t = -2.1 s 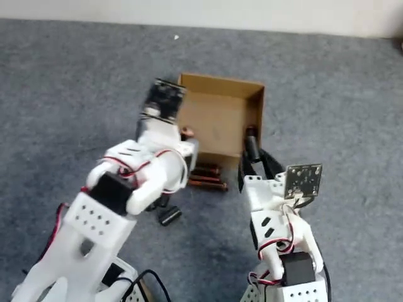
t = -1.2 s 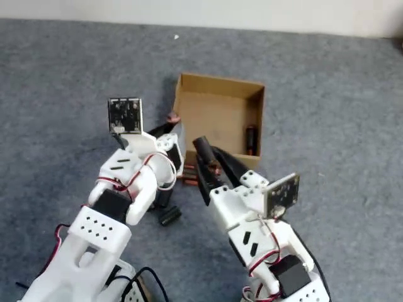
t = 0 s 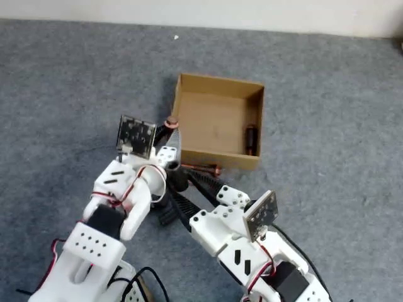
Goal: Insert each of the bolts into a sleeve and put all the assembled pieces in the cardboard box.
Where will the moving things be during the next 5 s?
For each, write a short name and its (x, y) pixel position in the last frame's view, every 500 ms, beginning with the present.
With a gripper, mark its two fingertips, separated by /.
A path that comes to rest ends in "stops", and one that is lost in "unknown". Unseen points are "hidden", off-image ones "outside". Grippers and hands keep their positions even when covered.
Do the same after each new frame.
copper bolt: (174, 135) (170, 125) (166, 114) (160, 106) (183, 116) (196, 129) (174, 124) (126, 135) (78, 154) (66, 161) (66, 162)
black sleeve: (177, 176) (185, 174) (192, 173) (198, 160) (199, 158) (199, 158) (174, 203) (174, 203) (174, 203) hidden hidden
black sleeve: (169, 216) (169, 216) (169, 216) (169, 216) (169, 216) (170, 217) (173, 222) stops
left gripper: (169, 127)/(177, 128) (163, 116)/(173, 117) (157, 105)/(169, 107) (149, 96)/(162, 95) (172, 106)/(187, 105) (190, 119)/(204, 121) (165, 114)/(180, 116) (118, 127)/(130, 127) (70, 147)/(81, 145) (57, 156)/(67, 151) (58, 156)/(67, 152)
right gripper: (169, 181)/(184, 171) (176, 178)/(192, 169) (184, 175)/(199, 167) (188, 159)/(205, 152) (189, 158)/(206, 150) (190, 158)/(204, 151) (195, 164)/(205, 161) (195, 175)/(206, 172) (186, 188)/(200, 183) (165, 199)/(182, 200) (166, 202)/(183, 205)

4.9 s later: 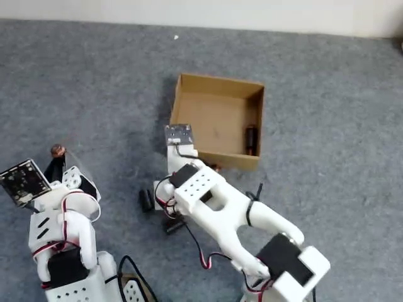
copper bolt: (66, 162) (66, 162) (66, 162) (116, 146) (152, 142) (189, 139) (194, 135) (190, 133) (196, 143) (198, 158) (209, 161)
black sleeve: hidden hidden hidden (193, 168) (192, 165) hidden hidden (196, 161) hidden (197, 162) (209, 164)
left gripper: (58, 156)/(67, 152) (58, 156)/(67, 152) (58, 156)/(67, 152) (105, 137)/(118, 135) (140, 132)/(155, 131) (182, 130)/(196, 131) (187, 125)/(201, 127) (182, 123)/(196, 124) (190, 134)/(207, 137) (180, 147)/(212, 156) (141, 151)/(171, 154)
right gripper: (166, 202)/(183, 205) (167, 201)/(181, 203) (177, 184)/(190, 182) (186, 169)/(201, 162) (184, 164)/(200, 157) (187, 160)/(203, 152) (188, 159)/(203, 151) (188, 159)/(203, 149) (189, 157)/(205, 148) (191, 158)/(207, 149) (202, 160)/(218, 153)

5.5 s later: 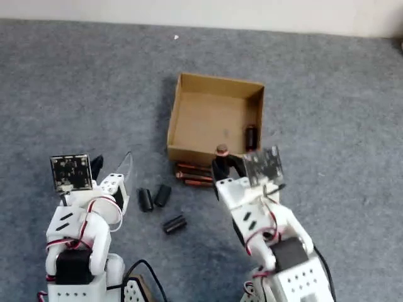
copper bolt: (221, 164) (212, 126) (227, 131) (227, 133) (226, 135) stops
black sleeve: (221, 166) (212, 127) hidden hidden hidden (226, 136) stops
black sleeve: (162, 196) (162, 196) (162, 196) hidden hidden hidden hidden hidden (239, 170) (281, 166) (301, 167)
left gripper: (101, 155)/(130, 152) (85, 165)/(111, 158) (83, 165)/(109, 157) (77, 165)/(102, 156) (72, 165)/(94, 156) (66, 165)/(87, 155) (66, 165)/(87, 155) (66, 165)/(87, 155) (77, 169)/(100, 162) (115, 171)/(136, 174) (154, 165)/(165, 181)
right gripper: (213, 162)/(229, 157) (202, 126)/(220, 122) (221, 132)/(236, 130) (199, 153)/(215, 152) (177, 173)/(194, 174) (154, 194)/(173, 196) (156, 189)/(170, 191) (187, 172)/(201, 171) (230, 171)/(246, 172) (273, 164)/(288, 170) (293, 162)/(307, 171)

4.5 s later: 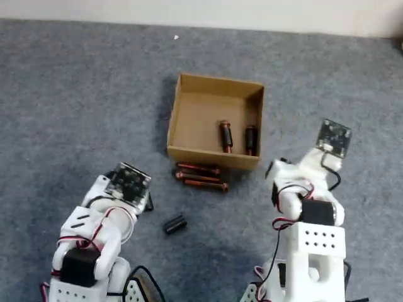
black sleeve: (281, 166) (301, 167) (305, 169) (305, 169) (305, 169) (306, 169) (306, 169) (293, 155) (236, 154) (198, 166) (196, 165)
copper bolt: (206, 184) (206, 184) (206, 184) (206, 184) hidden hidden hidden hidden (169, 124) (175, 127) (190, 137)
left gripper: (115, 171)/(136, 174) (154, 165)/(165, 181) (187, 166)/(189, 185) (202, 171)/(201, 188) (208, 177)/(206, 192) (211, 181)/(210, 188) (203, 163)/(203, 170) (191, 150)/(198, 155) (161, 114)/(174, 115) (163, 115)/(178, 114) (179, 125)/(194, 123)
right gripper: (273, 164)/(288, 170) (293, 162)/(307, 171) (297, 163)/(311, 173) (297, 163)/(311, 173) (297, 163)/(311, 173) (298, 164)/(312, 174) (298, 164)/(312, 174) (285, 150)/(300, 157) (228, 154)/(244, 151) (191, 165)/(206, 157) (189, 164)/(203, 155)

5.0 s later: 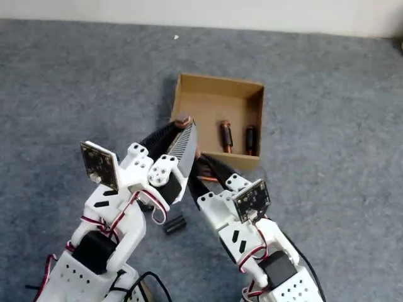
copper bolt: (226, 137) (226, 137) (226, 137) (226, 137) (226, 137) (226, 137) (226, 137) (220, 137) hidden (208, 137) (208, 137)
black sleeve: (226, 136) (226, 136) (226, 136) (226, 136) (226, 136) (226, 136) (226, 136) (220, 136) hidden (208, 137) (208, 137)
black sleeve: (196, 165) hidden (199, 166) (214, 166) (229, 165) (233, 129) (240, 124) (233, 128) (237, 126) stops
copper bolt: (190, 137) (198, 151) (199, 164) (214, 164) (228, 164) (233, 128) (240, 126) (234, 133) (238, 133) stops
left gripper: (179, 125)/(194, 123) (191, 138)/(205, 141) (183, 148)/(208, 158) (149, 152)/(174, 155) (115, 156)/(139, 152) (95, 157)/(117, 149) (95, 157)/(117, 149) (89, 159)/(110, 150) (63, 165)/(82, 153) stops
right gripper: (189, 164)/(203, 155) (191, 162)/(207, 154) (193, 162)/(208, 154) (207, 163)/(223, 156) (221, 163)/(238, 158) (225, 128)/(242, 123) (233, 127)/(248, 124) (229, 134)/(249, 130) (189, 165)/(207, 159) (147, 196)/(165, 192) (139, 202)/(155, 198)

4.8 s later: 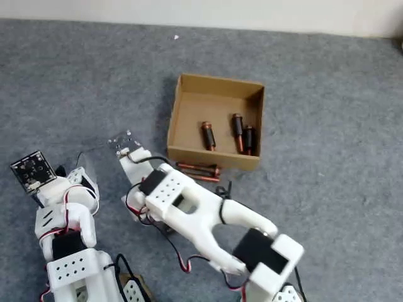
copper bolt: (208, 137) (208, 137) (208, 137) (208, 137) (208, 137) (208, 137) (210, 136) (218, 126) (220, 123) stops
black sleeve: (237, 126) (237, 126) (237, 126) (237, 126) (237, 126) (237, 126) (238, 125) (243, 116) (244, 113) (244, 113) hidden
copper bolt: (238, 133) (238, 133) (238, 133) (238, 133) (238, 133) (238, 133) (239, 132) (244, 122) stops
black sleeve: hidden hidden hidden (248, 177) (278, 170) (298, 170) (305, 171) (305, 171) (305, 171) (305, 171) (300, 170)
cardboard box: (216, 121) (216, 121) (216, 121) (216, 121) (216, 121) (216, 121) (217, 121) (222, 111) stops
assembled bolt and sleeve: (249, 140) (249, 140) (249, 140) (249, 140) (249, 140) (249, 140) (249, 139) (254, 129) stops
left gripper: (61, 165)/(81, 152) (61, 165)/(81, 152) (62, 165)/(82, 152) (83, 166)/(105, 161) (132, 164)/(150, 172) (177, 159)/(183, 176) (197, 158)/(198, 175) (204, 155)/(203, 173) (204, 159)/(204, 172) (202, 162)/(202, 168) (189, 148)/(192, 154)
right gripper: (138, 202)/(156, 198) (140, 201)/(153, 199) (184, 184)/(198, 181) (230, 178)/(246, 177) (270, 169)/(285, 174) (289, 166)/(305, 175) (296, 167)/(311, 176) (297, 167)/(312, 176) (297, 167)/(312, 176) (297, 167)/(312, 176) (292, 167)/(308, 175)

